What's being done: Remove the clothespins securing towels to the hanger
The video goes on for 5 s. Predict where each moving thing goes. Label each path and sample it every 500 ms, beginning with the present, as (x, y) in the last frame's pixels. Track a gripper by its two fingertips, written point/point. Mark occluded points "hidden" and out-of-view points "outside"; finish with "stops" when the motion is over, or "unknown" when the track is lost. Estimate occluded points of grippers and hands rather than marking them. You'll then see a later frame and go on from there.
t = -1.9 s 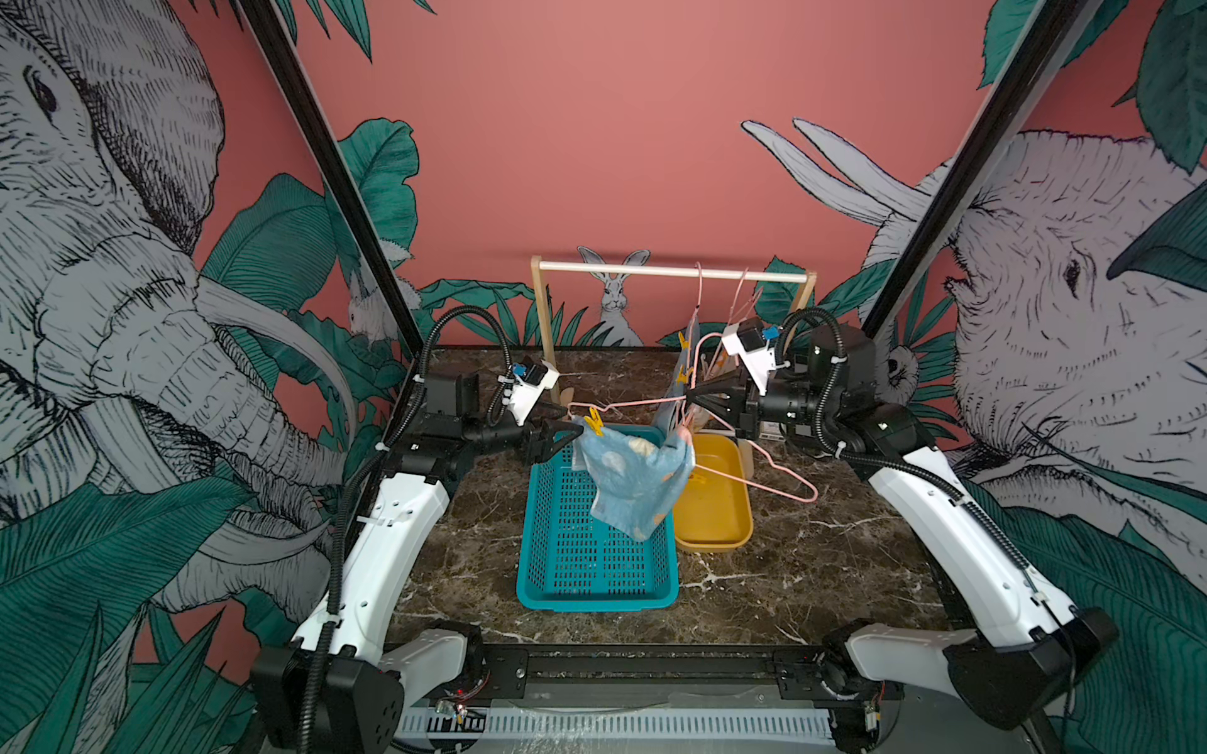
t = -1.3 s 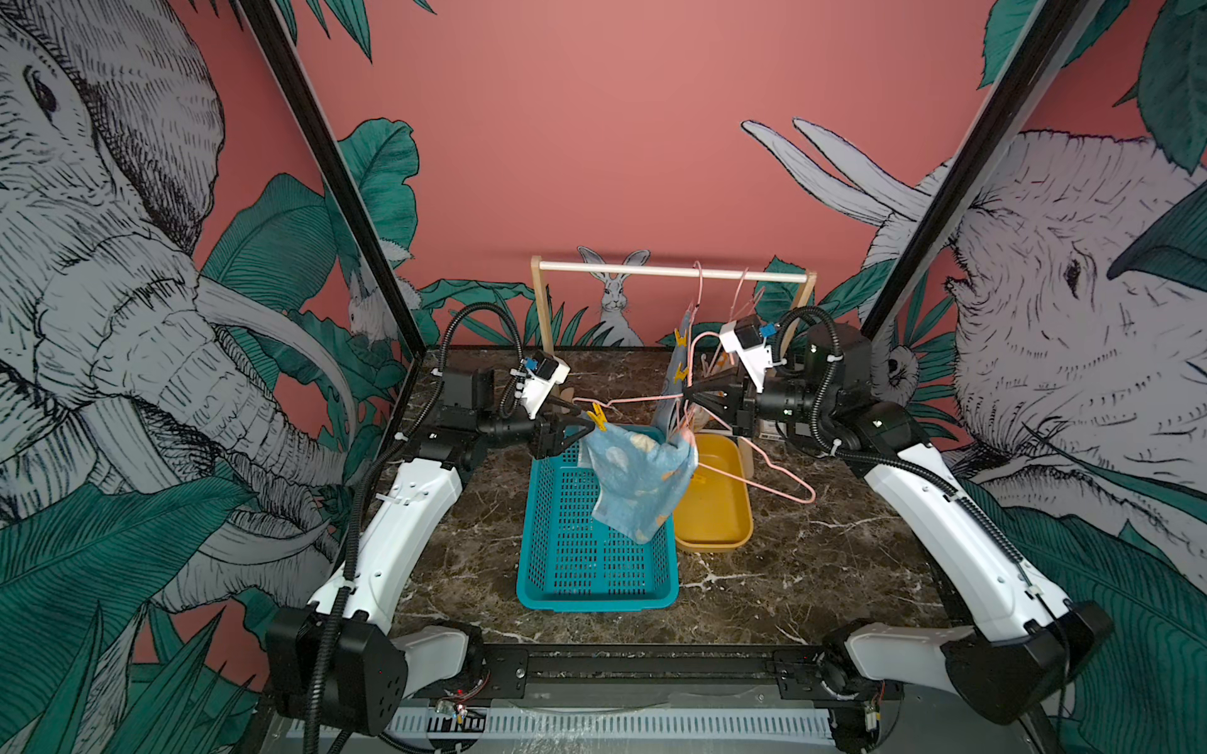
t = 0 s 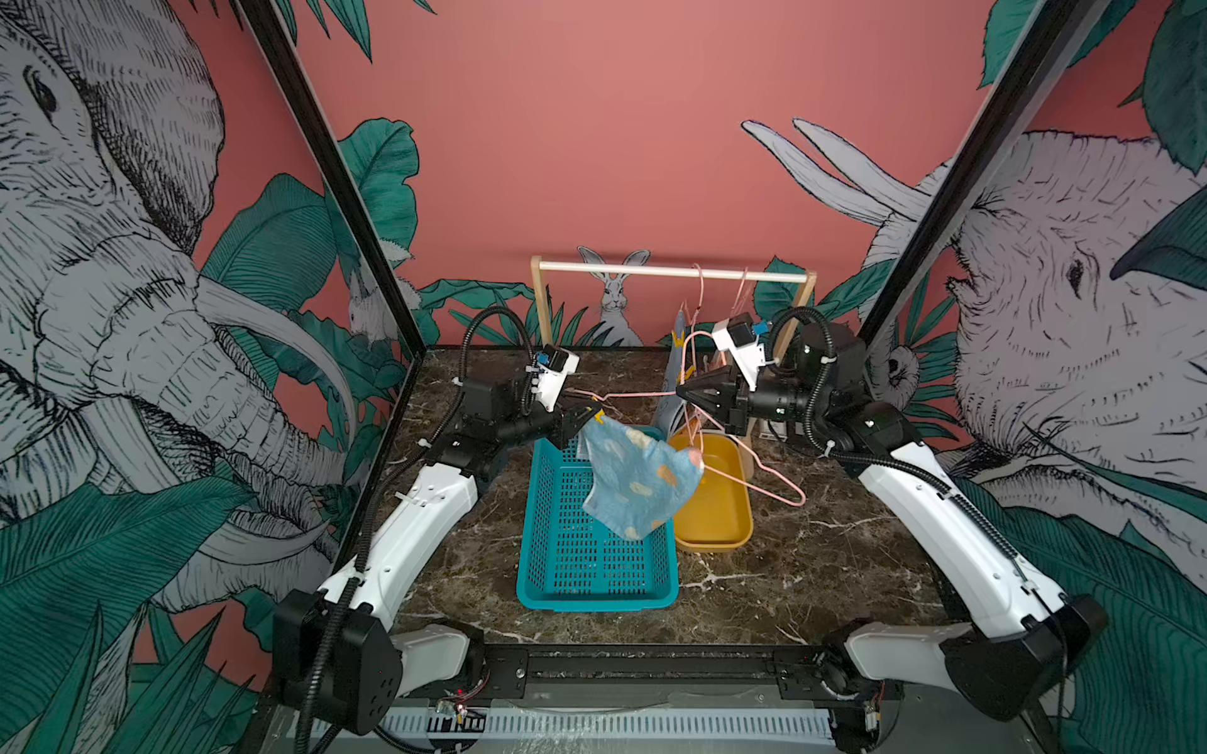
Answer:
yellow clothespin: (600, 411) (603, 414) (610, 419) (616, 423) (620, 424) (619, 424) (616, 427) (612, 431) (610, 432) (605, 443) (590, 439)
robot's left gripper: (596, 403)/(600, 406) (602, 406)/(606, 409) (609, 411)/(613, 414) (616, 415)/(620, 418) (618, 413)/(630, 430) (612, 421)/(624, 449) (596, 412)/(606, 440) (603, 381)/(613, 407) (630, 395)/(636, 414) (639, 415)/(639, 415) (625, 406)/(626, 406)
robot's right gripper: (677, 390)/(677, 389) (674, 390)/(675, 388) (674, 389)/(674, 387) (672, 389)/(672, 388) (672, 391)/(672, 390) (672, 397)/(673, 395) (671, 399)/(672, 398) (670, 403)/(671, 402) (670, 401)/(670, 399) (678, 385)/(679, 383) (690, 404)/(707, 378)

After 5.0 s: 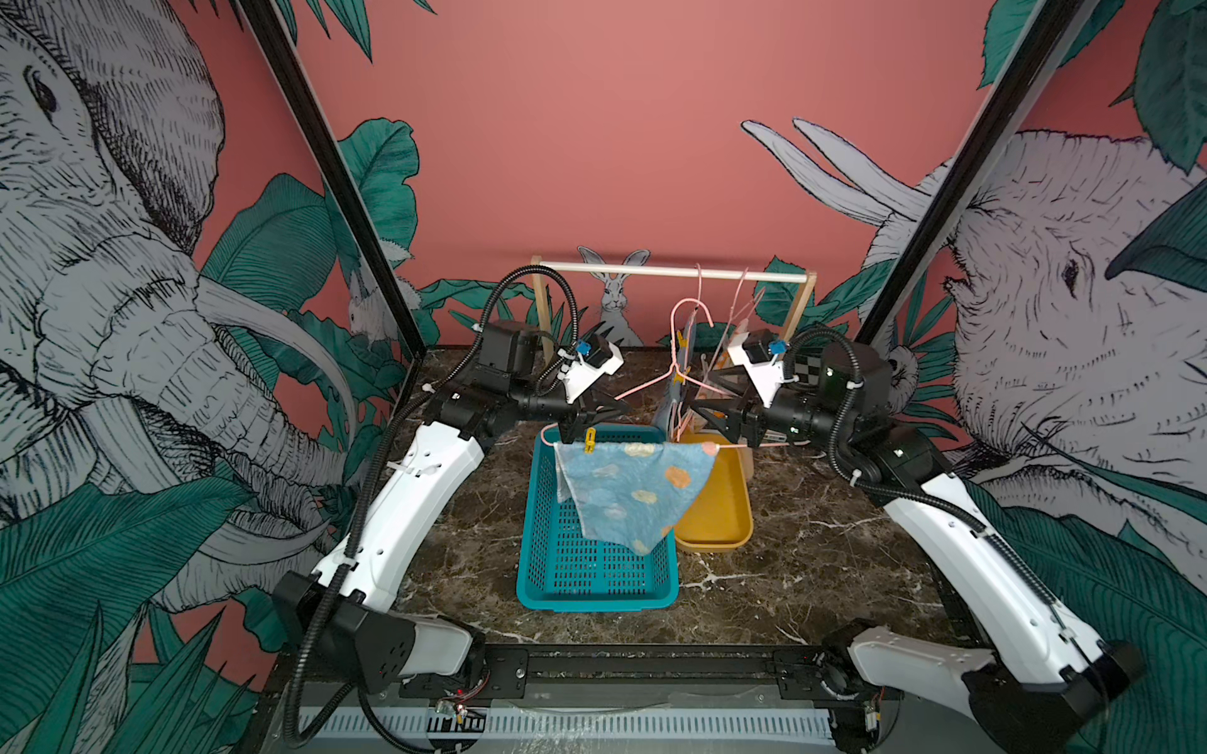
light blue patterned towel: (634, 490) (624, 496) (618, 496) (610, 481) (619, 484) (621, 482) stops
robot's right gripper: (690, 404)/(707, 378) (689, 429)/(702, 396) (687, 419)/(706, 388) (672, 446)/(684, 412) (623, 460)/(630, 428) (595, 454)/(601, 423) (585, 456)/(592, 423) (584, 449)/(587, 430) (581, 450)/(584, 430) (582, 438)/(584, 429) (588, 439)/(590, 431)

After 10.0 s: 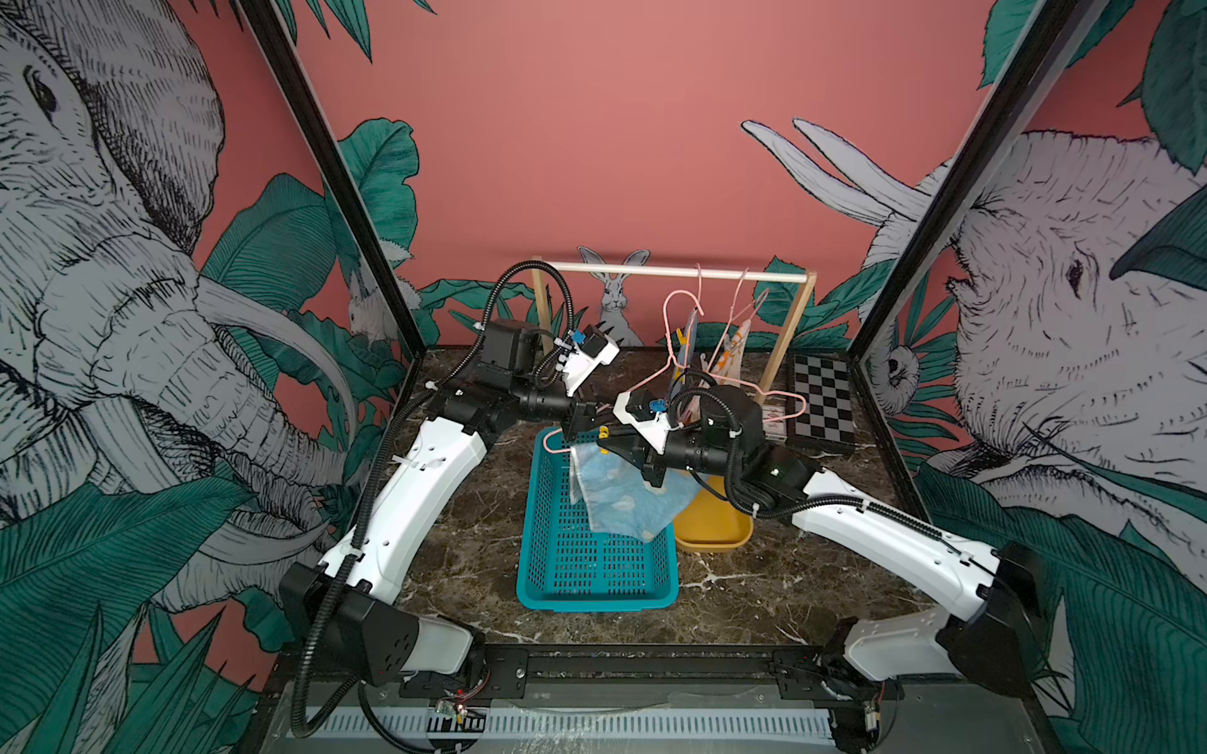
light blue patterned towel: (636, 483) (636, 483) (636, 483) (636, 483) (635, 487) (629, 490) (622, 490) (618, 491) stops
yellow clothespin: (603, 437) (602, 439) (602, 439) (602, 441) (607, 432) (659, 411) (752, 411) (743, 440) (721, 466) (696, 480) (696, 483)
robot's right gripper: (599, 439)/(602, 431) (598, 440)/(601, 431) (596, 442)/(600, 429) (597, 438)/(599, 432) (602, 424)/(604, 418) (661, 401)/(665, 396) (752, 408)/(757, 405) (750, 442)/(754, 441) (732, 460)/(736, 459) (725, 458)/(738, 455) (713, 461)/(730, 454)

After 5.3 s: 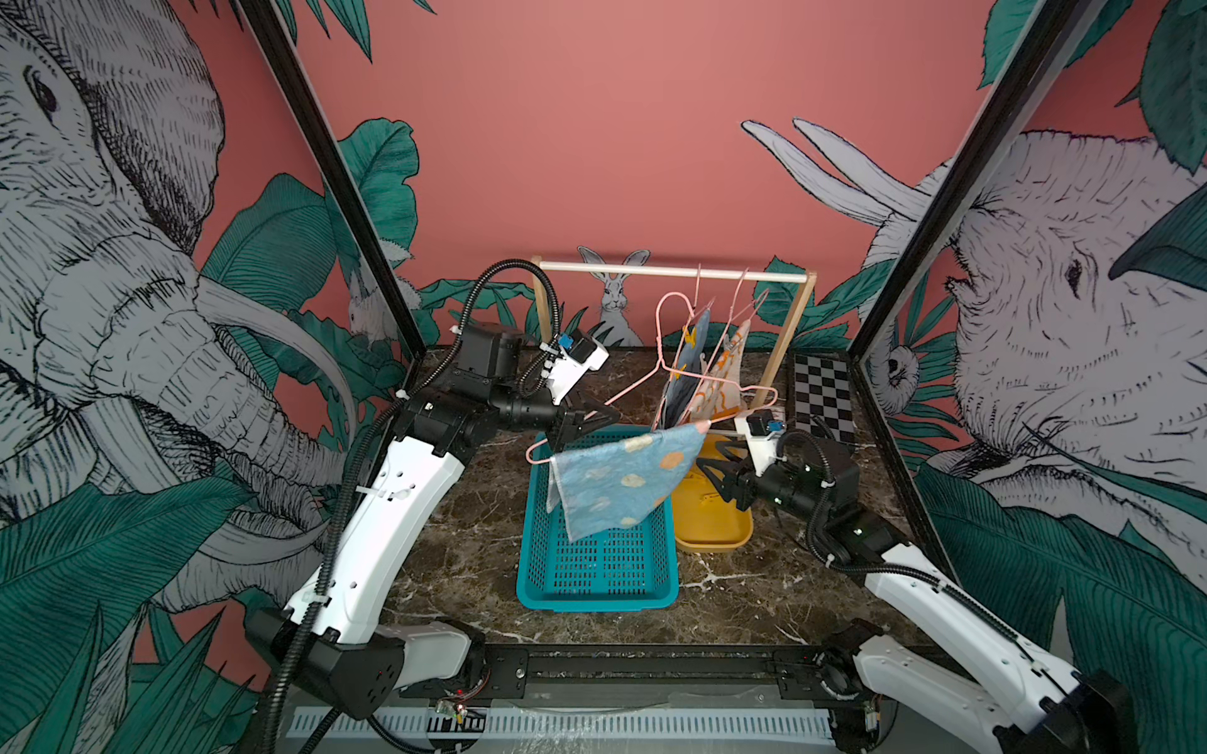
pink wire hanger: (654, 386) (660, 379) (651, 368) (616, 349) (581, 331) (560, 323) (559, 329) (558, 336) (558, 337) (553, 352) (559, 343)
light blue patterned towel: (621, 479) (630, 473) (628, 469) (634, 471) (640, 472) (639, 482) (630, 503) (621, 524) (611, 528) stops
robot's left gripper: (618, 415)/(619, 416) (623, 409)/(623, 410) (611, 398)/(612, 399) (592, 382)/(593, 383) (552, 367)/(553, 367) (525, 358)/(526, 359) (529, 366)/(530, 367) (525, 367)/(526, 367) (524, 366)/(526, 366) (529, 383)/(530, 384) (556, 373)/(557, 374)
robot's right gripper: (698, 461)/(715, 446) (679, 459)/(687, 449) (686, 461)/(687, 459) (702, 467)/(703, 466) (700, 472)/(701, 471) (682, 483)/(683, 482) (634, 489)/(634, 487) (611, 504)/(617, 494) (621, 499)/(634, 476) (656, 477)/(675, 455) (671, 476)/(692, 455)

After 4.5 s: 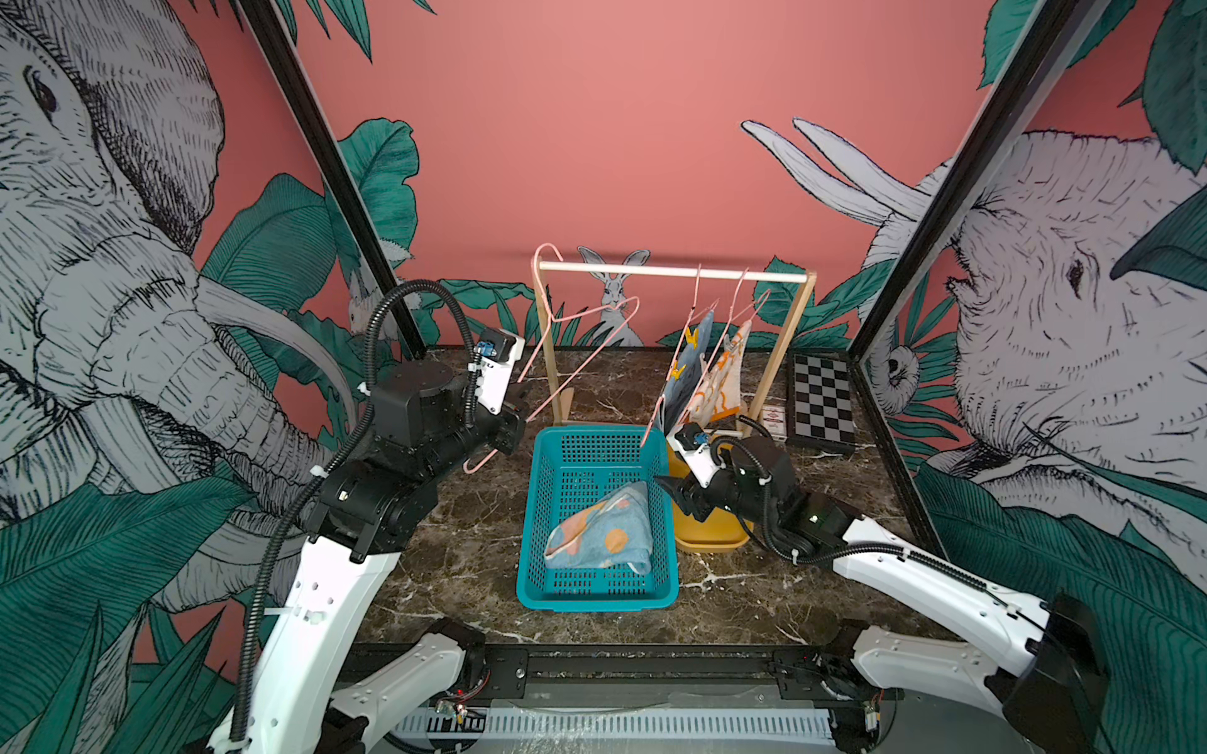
pink wire hanger: (553, 352) (559, 343) (566, 334) (565, 327) (553, 329) (548, 346) (554, 339) (545, 347) (554, 337) stops
robot's left gripper: (529, 383)/(530, 384) (556, 374)/(557, 374) (562, 356)/(563, 356) (553, 347)/(554, 347) (541, 352)/(542, 352) (527, 359)/(545, 364) (494, 352)/(539, 365) (530, 356)/(570, 372) (604, 366)/(635, 382) (657, 334)/(683, 349) (678, 323)/(696, 333)
robot's right gripper: (656, 477)/(675, 455) (671, 476)/(692, 455) (678, 480)/(700, 459) (678, 480)/(700, 460) (678, 482)/(701, 462) (678, 482)/(700, 462) (687, 473)/(711, 455) (720, 466)/(747, 451) (721, 477)/(748, 463) stops

